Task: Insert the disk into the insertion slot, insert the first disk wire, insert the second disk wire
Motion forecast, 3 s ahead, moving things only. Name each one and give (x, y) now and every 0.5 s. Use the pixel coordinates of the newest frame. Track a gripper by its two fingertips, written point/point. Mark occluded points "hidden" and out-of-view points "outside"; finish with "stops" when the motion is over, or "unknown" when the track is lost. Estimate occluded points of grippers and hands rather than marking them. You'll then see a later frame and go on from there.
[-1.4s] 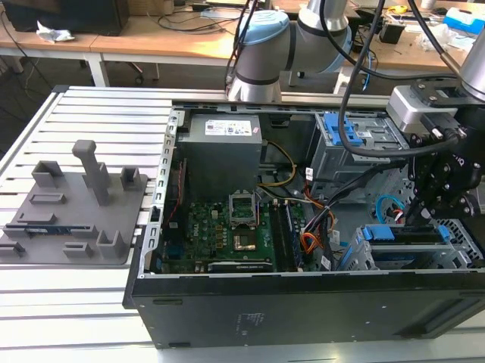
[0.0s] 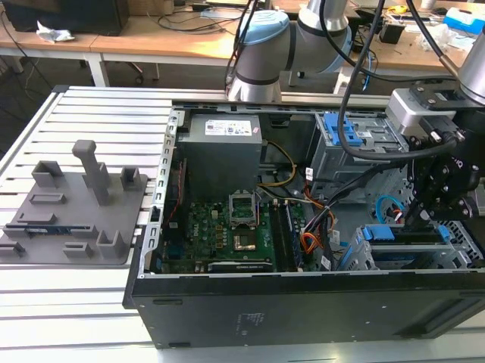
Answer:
gripper: (412, 217)/(414, 221) (411, 218)/(413, 221) (410, 219)/(413, 223) (410, 222)/(412, 225) (408, 224)/(411, 228) (415, 207)/(422, 220) (430, 190)/(438, 201)

